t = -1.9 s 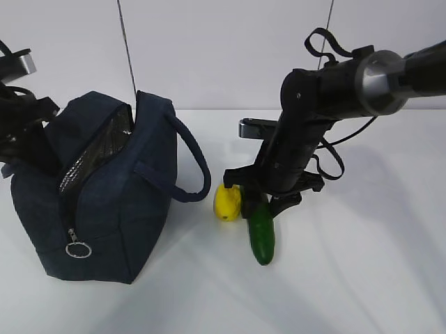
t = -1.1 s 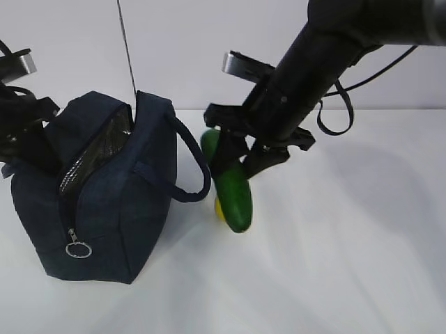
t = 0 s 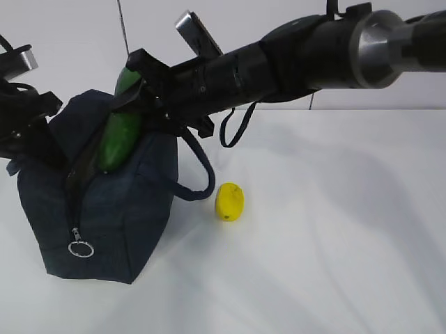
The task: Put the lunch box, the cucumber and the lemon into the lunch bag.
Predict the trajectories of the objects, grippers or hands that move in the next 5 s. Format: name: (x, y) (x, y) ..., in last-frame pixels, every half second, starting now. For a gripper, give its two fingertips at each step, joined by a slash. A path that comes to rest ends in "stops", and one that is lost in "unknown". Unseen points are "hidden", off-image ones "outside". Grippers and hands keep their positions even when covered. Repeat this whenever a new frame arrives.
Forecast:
navy lunch bag: (100, 188) (102, 187) (102, 188) (101, 187) (100, 187) (99, 186) (99, 186) (98, 186) (90, 186) (85, 186) (82, 187)
green cucumber: (123, 118) (128, 150) (114, 174) hidden hidden hidden hidden hidden hidden hidden hidden
robot's left gripper: (65, 168)/(65, 168) (67, 166)/(67, 166) (67, 165)/(68, 165) (68, 165)/(68, 165) (68, 165)/(68, 165) (67, 165)/(68, 165) (67, 166)/(68, 166) (66, 169)/(67, 169) (57, 168)/(57, 168) (33, 171)/(34, 171) (30, 172)/(31, 172)
robot's right gripper: (117, 108)/(136, 123) (124, 140)/(143, 152) (107, 156)/(134, 172) (96, 159)/(127, 176) (98, 140)/(134, 148) (164, 133)/(202, 131) (229, 118)/(266, 108) (234, 154)/(263, 145) (244, 177)/(268, 170) (220, 183)/(244, 180) (216, 194)/(242, 192)

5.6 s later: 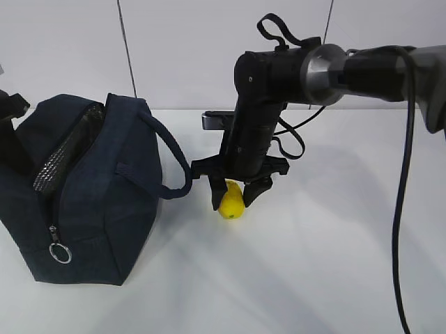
yellow lemon: (231, 200) (232, 202) (228, 193) (210, 154) (148, 116) (90, 102) (84, 128) hidden hidden hidden hidden
robot's left gripper: (29, 173)/(30, 173) (29, 173)/(30, 173) (29, 173)/(29, 173) (29, 173)/(29, 173) (36, 169)/(36, 169) (38, 168)/(38, 168) stops
robot's right gripper: (217, 204)/(243, 203) (216, 201)/(240, 200) (222, 211)/(246, 208) (224, 169)/(249, 166) (129, 106)/(158, 117) (76, 101)/(106, 116) (62, 132)/(91, 146) (58, 132)/(95, 149) (42, 122)/(81, 142) (73, 126)/(113, 133) (118, 129)/(158, 133)

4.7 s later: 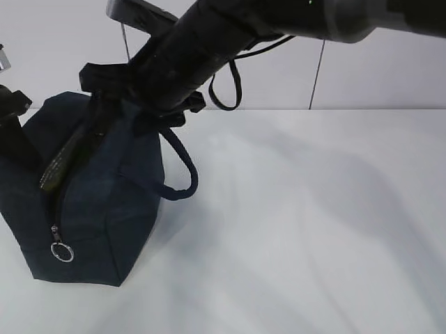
navy lunch bag: (81, 189) (81, 189) (81, 189) (83, 189) (92, 188) (152, 176) (193, 166) (217, 170) (225, 178) (222, 182) (223, 183)
yellow lemon: hidden hidden hidden hidden (105, 184) (156, 176) (194, 169) (213, 173) (223, 176) stops
pale green lunch box: hidden hidden hidden hidden (117, 194) (171, 183) (208, 176) (226, 180) (233, 184) (231, 186) hidden
robot's left gripper: (38, 168)/(38, 167) (42, 165)/(42, 165) (44, 164)/(44, 164) (44, 164)/(45, 164) (67, 166)/(67, 165) (125, 154)/(125, 154) (165, 141)/(166, 141) (191, 150)/(191, 150) (192, 162)/(193, 161) (184, 169)/(198, 161) (169, 168)/(187, 154)
robot's right gripper: (96, 125)/(137, 129) (116, 125)/(156, 131) (113, 141)/(152, 147) (120, 147)/(138, 151) (154, 164)/(155, 164) (221, 130)/(222, 129) (258, 116)/(258, 116) (279, 129)/(279, 129) (270, 143)/(271, 142) (257, 147)/(273, 141) (240, 122)/(267, 115)

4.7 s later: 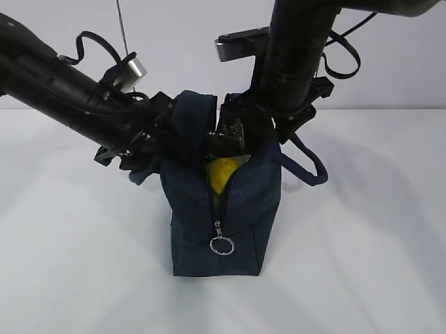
robot's left gripper: (181, 171)/(195, 162) (166, 163)/(183, 148) (134, 182)/(154, 173) (124, 185)/(145, 176) (78, 175)/(98, 173) (99, 193)/(118, 197) (81, 265)/(93, 274) (58, 281)/(68, 289) (108, 253)/(118, 262) (153, 235)/(171, 251) (171, 228)/(189, 243)
robot's right gripper: (252, 147)/(277, 139) (235, 113)/(262, 106) (246, 63)/(275, 56) (258, 9)/(290, 4) outside (370, 64)/(396, 57) (389, 154)/(412, 143) (362, 165)/(385, 157) (361, 218)/(384, 210) (351, 259)/(373, 250) (304, 282)/(324, 266)

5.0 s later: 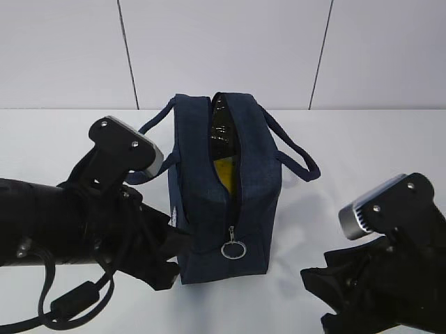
robot's right gripper: (304, 282)/(324, 266) (268, 268)/(287, 256) (257, 269)/(278, 259) (235, 276)/(251, 264) (280, 241)/(297, 231) (270, 260)/(286, 249) (249, 275)/(265, 264) (229, 273)/(245, 263) (232, 266)/(248, 257) stops

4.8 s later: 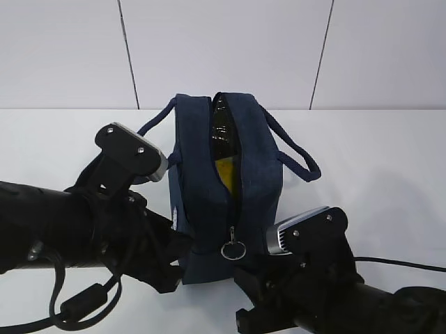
robot's left gripper: (173, 233)/(190, 247) (174, 233)/(190, 247) (174, 233)/(190, 247) (174, 233)/(190, 247) (168, 242)/(184, 257) (171, 237)/(187, 252) (168, 242)/(185, 256) (166, 247)/(191, 265) (182, 235)/(205, 255) (196, 241)/(197, 242) (196, 242)/(196, 242)
robot's right gripper: (236, 274)/(252, 266) (227, 262)/(243, 254) (218, 255)/(234, 247) (225, 253)/(228, 251) (221, 247)/(221, 247) (217, 240)/(217, 240) (222, 242)/(222, 242) (227, 239)/(227, 239) (227, 239)/(227, 239) (226, 232)/(226, 232) (218, 219)/(218, 219)

